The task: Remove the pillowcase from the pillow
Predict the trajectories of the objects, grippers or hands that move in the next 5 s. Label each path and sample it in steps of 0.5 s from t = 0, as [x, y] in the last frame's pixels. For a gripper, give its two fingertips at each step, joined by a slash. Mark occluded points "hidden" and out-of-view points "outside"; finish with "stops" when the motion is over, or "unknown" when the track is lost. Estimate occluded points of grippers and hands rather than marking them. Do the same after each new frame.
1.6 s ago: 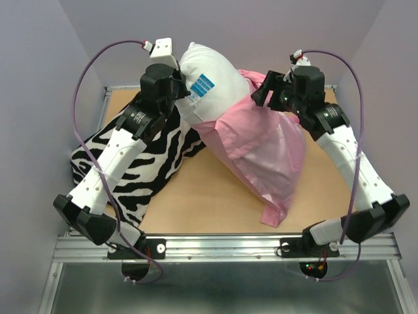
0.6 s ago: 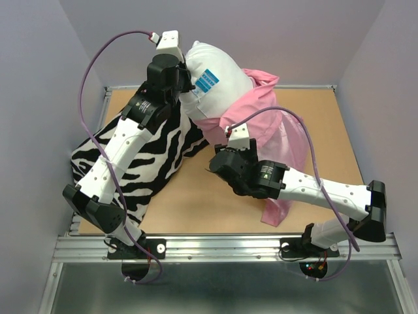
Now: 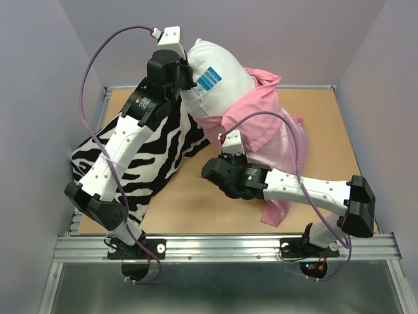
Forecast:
white pillow: [236, 106] [224, 107] [212, 108] [210, 113] [218, 116] [225, 119] [227, 115] [228, 110] [229, 108] stops
pink pillowcase: [261, 140] [258, 139] [254, 137] [257, 138] [259, 135] [262, 132] [261, 128] [260, 124] [260, 122] stops
robot's left gripper: [191, 70]/[191, 70] [163, 41]/[164, 41] [136, 45]/[137, 45] [148, 65]/[149, 65] [168, 79]/[172, 78] [154, 66]/[179, 62] [157, 99]/[180, 94] [165, 122]/[182, 112] [164, 123]/[177, 110] [167, 119]/[178, 107] [173, 100]/[173, 100]
robot's right gripper: [238, 156]/[241, 156] [261, 163]/[261, 163] [274, 160]/[274, 160] [297, 107]/[297, 107] [264, 104]/[264, 104] [267, 71]/[272, 73] [253, 82]/[270, 84] [219, 144]/[237, 138] [208, 152]/[226, 143] [210, 150]/[223, 144] [220, 136]/[220, 136]

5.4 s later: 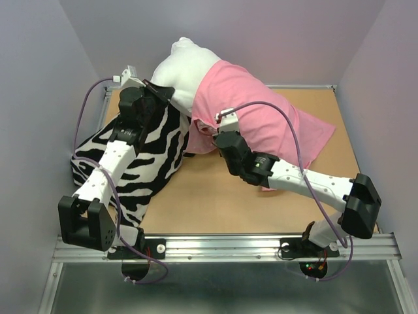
white pillow: [226, 106] [198, 106] [189, 114] [188, 115] [188, 115] [189, 114] [190, 111] [186, 107] [180, 101] [179, 98] [184, 99]
pink pillowcase: [256, 123] [253, 138] [237, 154] [237, 157] [237, 157] [240, 155] [248, 149] [252, 141] [219, 166] [208, 177] [212, 177]
robot's left gripper: [171, 88]/[171, 88] [146, 74]/[146, 74] [131, 96]/[131, 96] [130, 103]/[130, 103] [130, 103]/[130, 103] [130, 103]/[130, 103] [130, 107]/[130, 107] [116, 96]/[116, 96] [119, 49]/[119, 49] [133, 53]/[133, 53] [144, 56]/[144, 56]
robot's right gripper: [225, 135]/[225, 135] [251, 151]/[251, 151] [244, 162]/[259, 161] [240, 133]/[258, 136] [241, 146]/[255, 149] [256, 146]/[256, 146] [304, 146]/[304, 146] [317, 126]/[317, 126] [260, 114]/[268, 117] [193, 177]/[210, 168] [159, 194]/[178, 182]

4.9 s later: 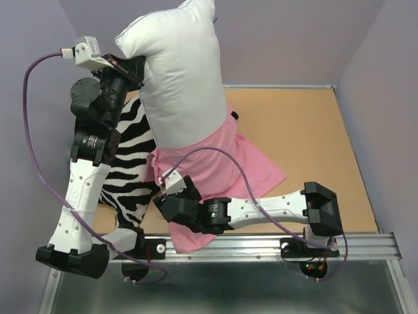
white pillow: [184, 99] [184, 99] [179, 103] [175, 116] [179, 120] [182, 122] [183, 118] [184, 115] [182, 112] stops
pink pillowcase: [212, 177] [212, 177] [222, 181] [242, 182] [242, 172] [241, 165] [240, 165] [239, 165] [237, 164] stops
robot's left gripper: [143, 56]/[143, 56] [143, 57]/[143, 57] [141, 59]/[141, 59] [130, 61]/[130, 61] [147, 71]/[147, 71] [139, 67]/[161, 60] [167, 119]/[185, 107] [187, 107]/[187, 107] [179, 95]/[179, 95] stops
robot's right gripper: [165, 200]/[183, 187] [152, 185]/[170, 175] [176, 169]/[176, 169] [252, 117]/[252, 117] [242, 116]/[242, 116] [237, 113]/[237, 113] [237, 110]/[237, 110] [235, 112]/[235, 112] [244, 107]/[254, 108] [239, 133]/[256, 132] [241, 132]/[242, 132]

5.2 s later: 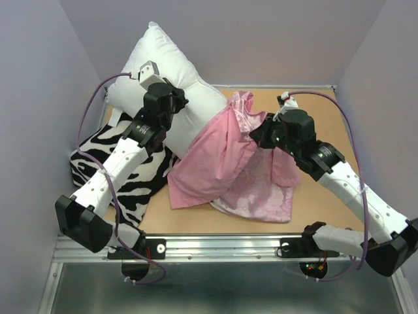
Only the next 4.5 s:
white pillow: [183, 111] [176, 109] [183, 103] [187, 91] [189, 92] [202, 103] [214, 139] [223, 157] [230, 161] [231, 163]
pink pillowcase: [236, 163] [219, 163] [222, 146] [266, 137] [315, 185] [305, 184] [301, 168] [299, 174] stops
robot's left gripper: [180, 90]/[180, 90] [154, 67]/[154, 67] [148, 55]/[148, 55] [142, 47]/[142, 47] [154, 49]/[154, 49] [197, 67]/[197, 67] [215, 102]/[215, 102] [225, 115]/[239, 118] [194, 113]/[210, 116] [180, 127]/[197, 129]
robot's right gripper: [250, 134]/[250, 134] [275, 148]/[275, 148] [296, 140]/[296, 140] [350, 139]/[350, 139] [356, 139]/[356, 139] [293, 106]/[293, 106] [322, 95]/[322, 95] [290, 130]/[308, 142] [292, 121]/[310, 130] [290, 132]/[307, 140]

